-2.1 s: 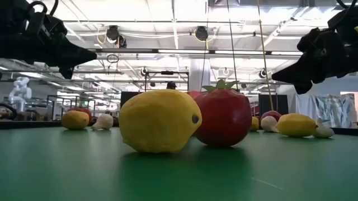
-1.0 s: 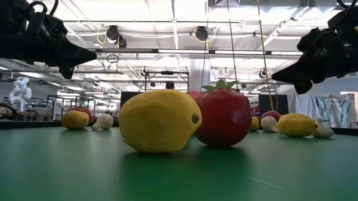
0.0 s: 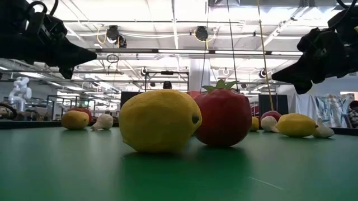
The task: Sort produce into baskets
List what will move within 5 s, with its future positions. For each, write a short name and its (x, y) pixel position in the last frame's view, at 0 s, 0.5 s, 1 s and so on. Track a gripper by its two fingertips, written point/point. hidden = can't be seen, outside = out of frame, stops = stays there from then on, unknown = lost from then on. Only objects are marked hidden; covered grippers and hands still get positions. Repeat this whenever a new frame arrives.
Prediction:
robot's left gripper: (96, 57)/(96, 57) (96, 57)/(96, 57) (96, 57)/(96, 57) (96, 57)/(96, 57) (97, 51)/(97, 51) (98, 52)/(98, 52) (95, 20)/(95, 20) outside outside (184, 41)/(184, 27) (180, 81)/(176, 73)
robot's right gripper: (272, 79)/(272, 79) (272, 79)/(272, 79) (272, 79)/(272, 79) (272, 79)/(272, 79) (268, 61)/(268, 61) (270, 47)/(270, 47) (252, 27)/(252, 27) outside outside (223, 3)/(223, 3) (229, 15)/(229, 15)

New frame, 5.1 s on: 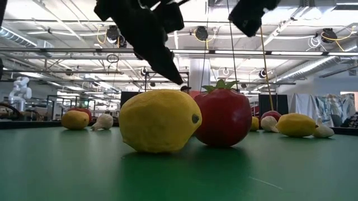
robot's left gripper: (182, 84)/(178, 78) (179, 103)/(177, 104) (183, 116)/(181, 119) (180, 118)/(179, 122) (172, 123)/(171, 126) (172, 116)/(172, 118) (169, 52)/(171, 42) (77, 1)/outside outside outside outside
robot's right gripper: (229, 22)/(229, 22) (229, 32)/(226, 38) (228, 30)/(224, 39) (228, 31)/(224, 39) (227, 31)/(223, 40) (227, 31)/(223, 40) (220, 31)/(215, 37) (211, 21)/(206, 27) outside outside outside

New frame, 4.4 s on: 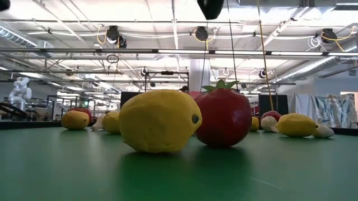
robot's left gripper: outside outside outside outside (20, 27)/outside (98, 56)/(109, 42) (78, 85)/(97, 85) (70, 100)/(89, 102) (71, 115)/(89, 117) (75, 117)/(94, 119) (77, 118)/(94, 119)

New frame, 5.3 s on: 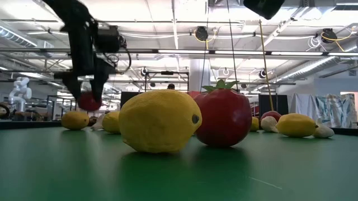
red tomato: (89, 101) (82, 44) hidden hidden hidden hidden hidden hidden hidden hidden hidden
robot's left gripper: (81, 102)/(98, 101) (75, 55)/(89, 35) outside outside outside outside (94, 41)/outside (215, 56)/(213, 38) (238, 79)/(239, 60) (227, 120)/(222, 119) (227, 120)/(224, 120)

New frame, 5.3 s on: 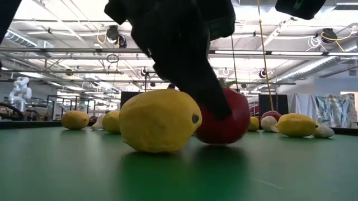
red tomato: (220, 115) (161, 16) hidden hidden hidden hidden hidden hidden hidden hidden hidden
robot's left gripper: (224, 118)/(226, 113) (128, 27)/outside outside outside outside outside (93, 37)/(84, 14) (143, 47)/(149, 27) (144, 53)/(154, 35) stops
robot's right gripper: outside outside/(284, 0) outside outside outside outside/(227, 11) (229, 38)/(233, 45) (254, 77)/(264, 79) (259, 96)/(275, 98) (262, 110)/(279, 110) (264, 116)/(281, 116)

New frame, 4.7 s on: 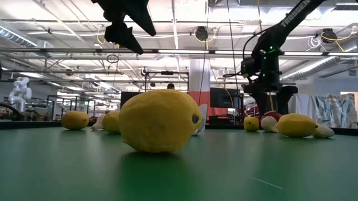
robot's left gripper: (143, 53)/(155, 36) (143, 54)/(156, 37) (143, 54)/(156, 38) (143, 54)/(156, 37) (120, 54)/(129, 38) (59, 45)/(55, 27) (10, 47)/outside outside outside outside outside
robot's right gripper: (264, 115)/(280, 115) (265, 116)/(281, 115) (268, 126)/(285, 125) (264, 125)/(279, 125) (243, 85)/(256, 93) (192, 11)/(196, 40) outside outside outside outside outside

